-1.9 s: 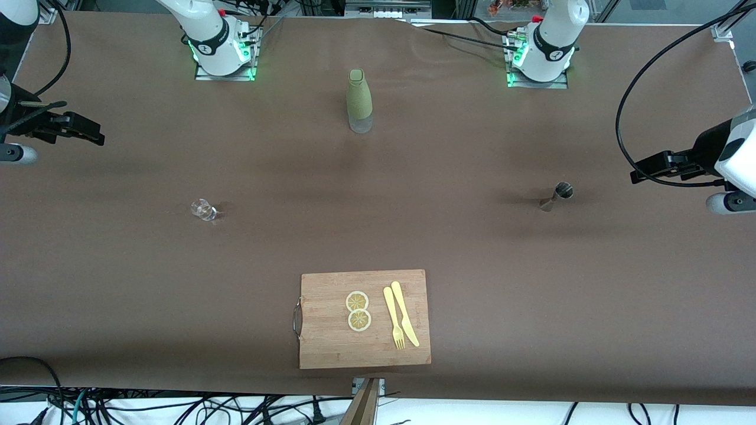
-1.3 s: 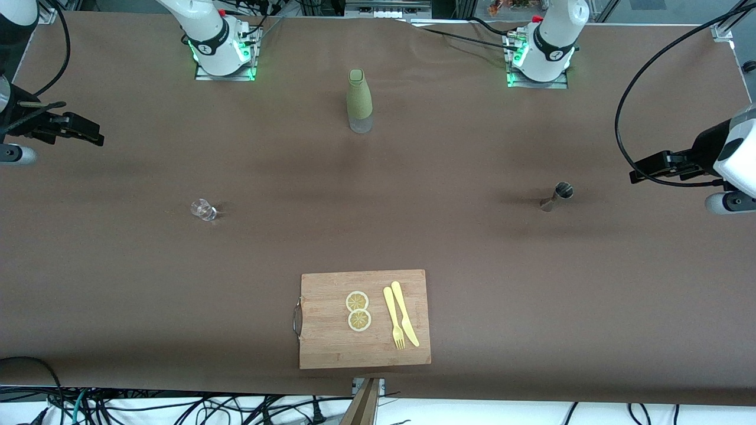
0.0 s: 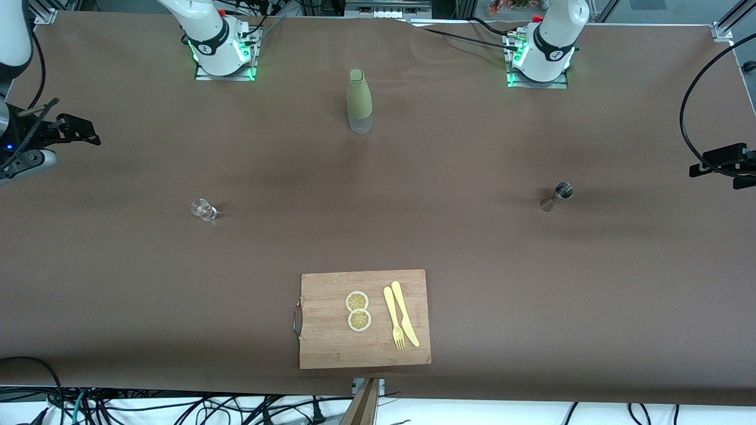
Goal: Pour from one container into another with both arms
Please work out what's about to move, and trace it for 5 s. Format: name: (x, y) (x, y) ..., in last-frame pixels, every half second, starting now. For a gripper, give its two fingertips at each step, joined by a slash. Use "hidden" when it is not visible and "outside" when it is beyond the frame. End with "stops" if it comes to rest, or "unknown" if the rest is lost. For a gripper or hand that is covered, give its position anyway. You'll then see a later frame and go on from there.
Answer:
small clear glass cup: (204, 210) (204, 210) (204, 210) (204, 210) (204, 210) (204, 210) (204, 210) (204, 206) (206, 203) (227, 209) (247, 216)
robot's left gripper: (691, 172)/(731, 183) (688, 165)/(710, 190) (665, 175)/(671, 208) (628, 189)/(630, 222) (603, 185)/(604, 216) (589, 188)/(592, 217) (579, 186)/(582, 215) (564, 190)/(566, 219) (555, 187)/(557, 217) (555, 184)/(558, 214) (548, 184)/(550, 213)
robot's right gripper: (56, 156)/(96, 142) (78, 176)/(97, 146) (127, 206)/(131, 173) (179, 224)/(181, 194) (198, 229)/(201, 201) (212, 221)/(213, 194) (219, 217)/(220, 198) (222, 207)/(222, 203) (227, 203)/(226, 199) (247, 208)/(246, 204) (270, 211)/(269, 206)

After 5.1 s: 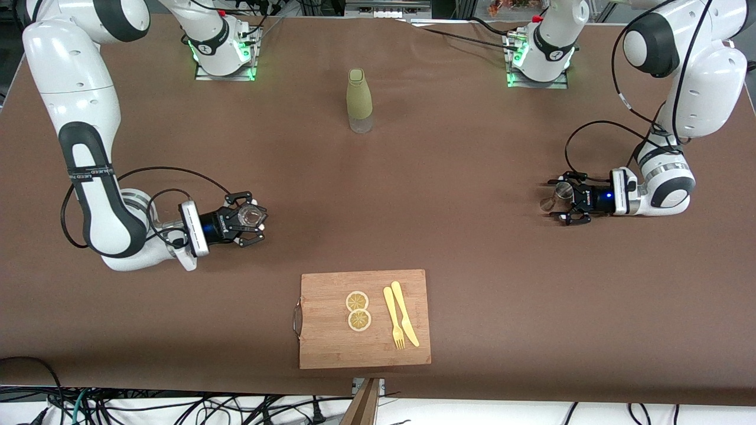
small clear glass cup: (250, 217) (258, 220) (265, 222) (274, 221) (286, 215) (308, 216) (339, 220) (370, 217) (381, 214) (391, 210) (391, 211)
metal jigger: (558, 196) (558, 196) (558, 196) (551, 201) (537, 211) (501, 221) (467, 226) (437, 233) (424, 233) (411, 234) (410, 234)
robot's left gripper: (548, 184)/(550, 214) (549, 186)/(551, 213) (549, 193)/(550, 206) (549, 197)/(550, 204) (546, 207)/(547, 213) (494, 222)/(495, 228) (462, 227)/(463, 234) (431, 234)/(432, 241) (414, 236)/(415, 243) (408, 236)/(409, 243) (408, 236)/(409, 243)
robot's right gripper: (273, 213)/(272, 208) (286, 218)/(284, 213) (292, 220)/(290, 215) (291, 221)/(290, 216) (298, 211)/(296, 206) (329, 215)/(328, 209) (357, 222)/(356, 217) (390, 220)/(390, 215) (401, 218)/(401, 213) stops

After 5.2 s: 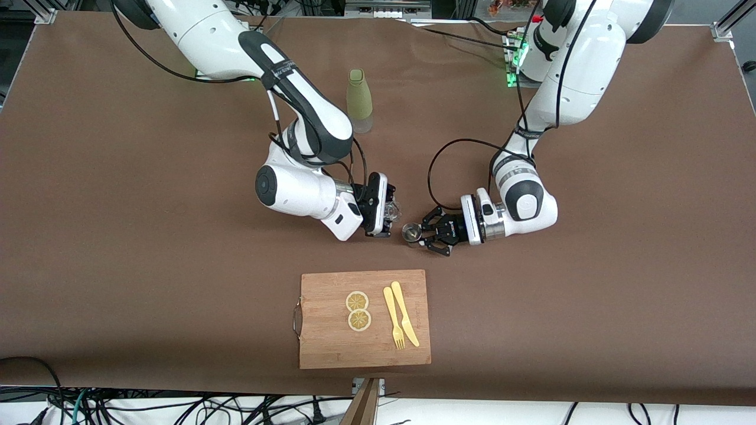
small clear glass cup: (391, 211) (397, 212) (401, 210) (400, 215) (404, 218) stops
robot's right gripper: (398, 218)/(398, 213) (403, 217)/(404, 213) (407, 215)/(408, 211) (404, 222)/(405, 218) (408, 221)/(410, 217) (407, 226)/(409, 222) stops

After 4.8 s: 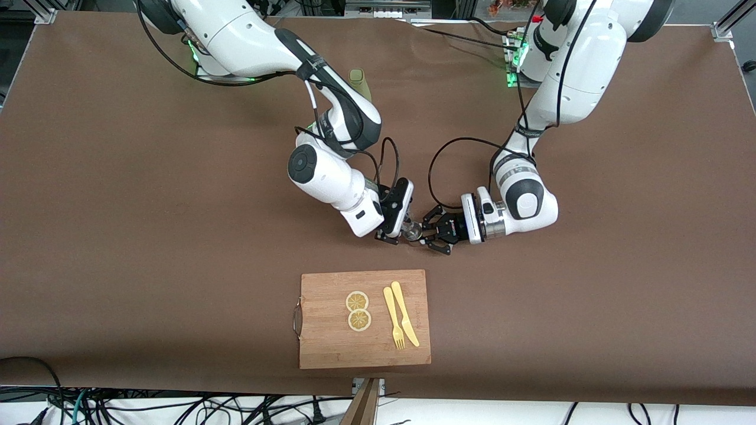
small clear glass cup: (406, 222) (402, 224) (398, 226) (356, 227) (292, 234) (241, 237) (208, 237) stops
metal jigger: (410, 234) (410, 234) (410, 234) (420, 236) (466, 238) (523, 224) (564, 210) (577, 203) stops
robot's left gripper: (408, 234)/(410, 242) (408, 234)/(410, 242) (408, 234)/(410, 242) (414, 238)/(415, 245) (460, 238)/(461, 245) (520, 224)/(521, 231) (557, 209)/(558, 216) (570, 203)/(571, 210) (566, 202)/(567, 209) (572, 201)/(577, 225) (619, 203)/(619, 234)
robot's right gripper: (407, 229)/(408, 225) (408, 231)/(410, 226) (409, 234)/(411, 229) (370, 233)/(370, 227) (313, 235)/(312, 229) (263, 239)/(262, 234) (224, 238)/(224, 234) (225, 234)/(224, 230) (219, 242)/(218, 221) (190, 241)/(188, 212) (143, 236)/(142, 203)

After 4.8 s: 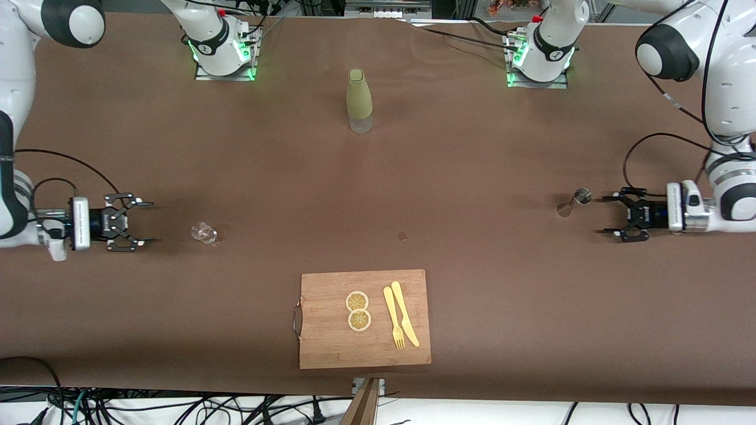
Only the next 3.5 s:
robot's left gripper: (601, 201)/(602, 230) (633, 215)/(639, 247) (625, 213)/(651, 237) (666, 187)/(714, 206) (672, 166)/(723, 170) (645, 166)/(693, 169) stops
robot's right gripper: (155, 237)/(154, 205) (125, 231)/(130, 199) (92, 208)/(113, 180) (68, 160)/(109, 149) (72, 140)/(116, 140) (61, 145)/(105, 146) stops

